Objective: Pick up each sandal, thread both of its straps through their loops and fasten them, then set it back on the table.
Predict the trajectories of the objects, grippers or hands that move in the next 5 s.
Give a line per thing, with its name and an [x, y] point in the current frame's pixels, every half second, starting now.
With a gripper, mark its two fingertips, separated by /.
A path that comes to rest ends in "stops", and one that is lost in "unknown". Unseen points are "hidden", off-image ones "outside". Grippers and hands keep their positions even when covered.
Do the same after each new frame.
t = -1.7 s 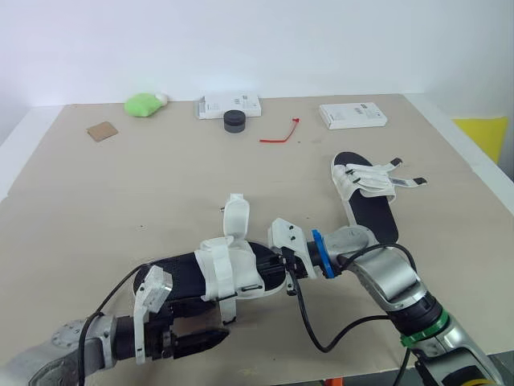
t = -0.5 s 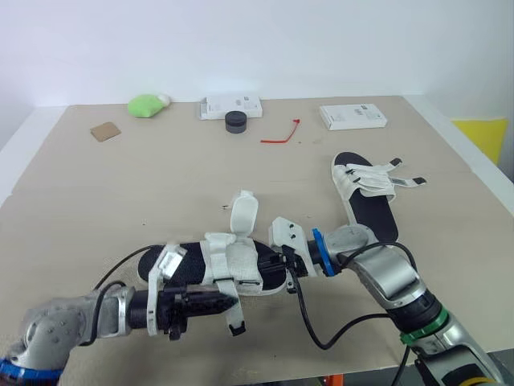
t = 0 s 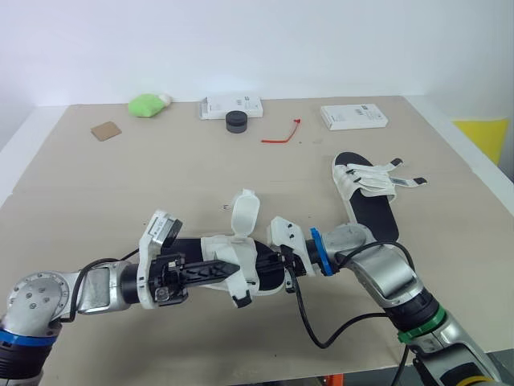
black and white strapped sandal: [214, 263] [216, 258] [217, 256] [221, 250] [222, 250] [222, 251] [225, 257] [229, 262] [225, 265] [220, 264] [218, 263]
left gripper: [240, 268]/[235, 271] [240, 231]/[237, 235] [244, 219]/[239, 233] [245, 197]/[241, 216] [238, 194]/[235, 213] [235, 205]/[233, 216] [238, 220]/[234, 227] [238, 221]/[231, 232] [239, 215]/[231, 228] [255, 193]/[246, 209] [258, 183]/[249, 201]
right gripper: [247, 264]/[248, 269] [248, 262]/[249, 268] [248, 262]/[249, 268] [246, 263]/[247, 268] [246, 264]/[247, 270] [246, 266]/[247, 271] [254, 253]/[255, 259] [263, 240]/[264, 246] [261, 253]/[263, 259] [257, 260]/[258, 266] [256, 260]/[257, 266]

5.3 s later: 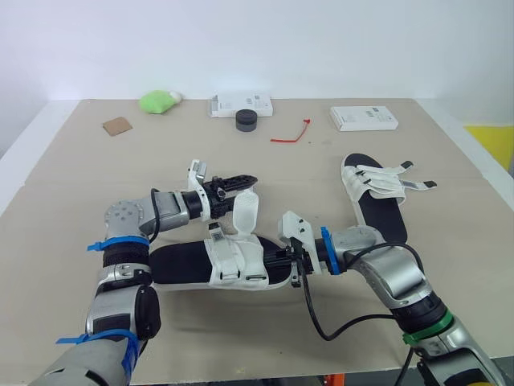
left gripper: [258, 179]/[249, 199] [254, 181]/[249, 191] [259, 181]/[256, 185] [267, 210]/[264, 211] [260, 262]/[261, 252] [245, 271]/[248, 239] [218, 296]/[224, 258] [228, 319]/[225, 292] [250, 316]/[243, 302] [253, 304]/[249, 304] [250, 275]/[246, 276]

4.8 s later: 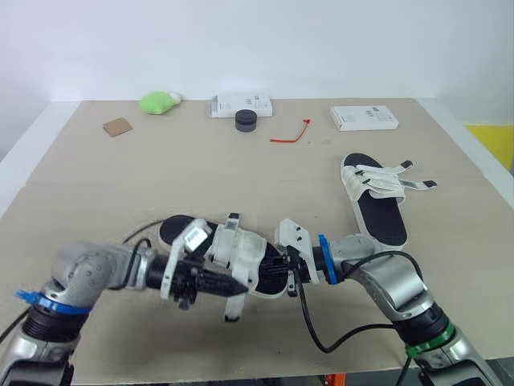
left gripper: [248, 289]/[244, 290] [253, 253]/[249, 254] [263, 234]/[259, 235] [255, 239]/[251, 240] [256, 240]/[252, 242] [257, 242]/[253, 244] [262, 242]/[258, 244] [262, 231]/[258, 233] [259, 240]/[255, 242] [255, 249]/[251, 251] [258, 246]/[254, 248]

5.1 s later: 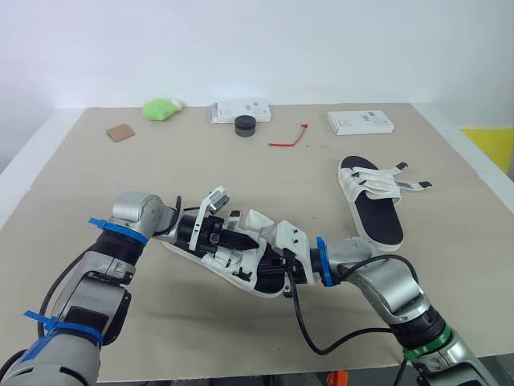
black and white strapped sandal: [222, 254] [219, 259] [221, 257] [218, 259] [218, 259] [217, 260] [212, 263] [211, 264] [212, 264] [215, 263] [217, 262]
left gripper: [259, 245]/[255, 247] [248, 260]/[244, 260] [255, 252]/[251, 253] [250, 258]/[248, 257] [252, 259]/[252, 257] [247, 272]/[248, 269] [239, 294]/[240, 291] [225, 311]/[234, 280] [207, 326]/[219, 287] [200, 359]/[210, 316] [225, 329]/[227, 292]

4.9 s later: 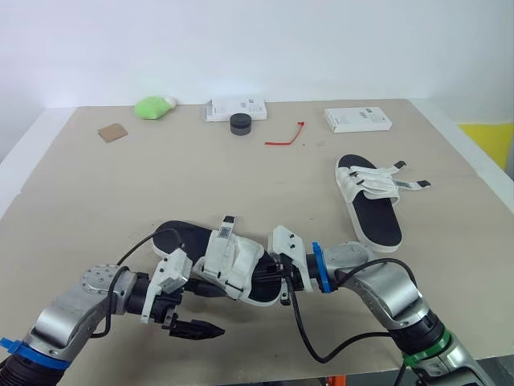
black and white strapped sandal: [217, 262] [219, 261] [219, 261] [220, 261] [221, 260] [223, 257] [225, 254] [228, 250] [225, 251] [224, 251] [229, 244]
left gripper: [226, 331]/[228, 294] [222, 318]/[222, 284] [230, 326]/[230, 301] [233, 306]/[233, 302] [249, 279]/[247, 279] [260, 256]/[256, 260] [265, 238]/[259, 245] [270, 220]/[261, 230] [245, 205]/[237, 213] [218, 232]/[214, 219] [215, 256]/[212, 229]
right gripper: [245, 275]/[246, 281] [245, 275]/[246, 281] [245, 275]/[246, 281] [245, 275]/[246, 280] [246, 274]/[247, 280] [246, 273]/[247, 278] [246, 271]/[247, 277] [246, 270]/[247, 276] [243, 271]/[244, 277] [244, 270]/[245, 276] [265, 246]/[269, 250]

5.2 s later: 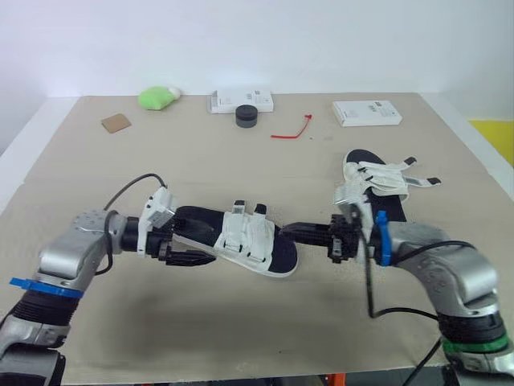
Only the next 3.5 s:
black and white strapped sandal: [231, 240] [233, 240] [233, 234] [221, 218] [196, 207] [171, 197] [162, 192] [163, 191]
left gripper: [217, 259]/[214, 230] [229, 272]/[221, 245] [240, 253]/[231, 238] [236, 225]/[224, 216] [222, 205]/[198, 197] [207, 186]/[173, 179] [187, 213]/[155, 202] [169, 258]/[145, 244]
right gripper: [279, 232]/[284, 234] [317, 223]/[321, 224] [327, 224]/[331, 222] [323, 226]/[327, 222] [311, 217]/[315, 213] [299, 208]/[303, 205] [305, 215]/[309, 212] [320, 228]/[324, 226]

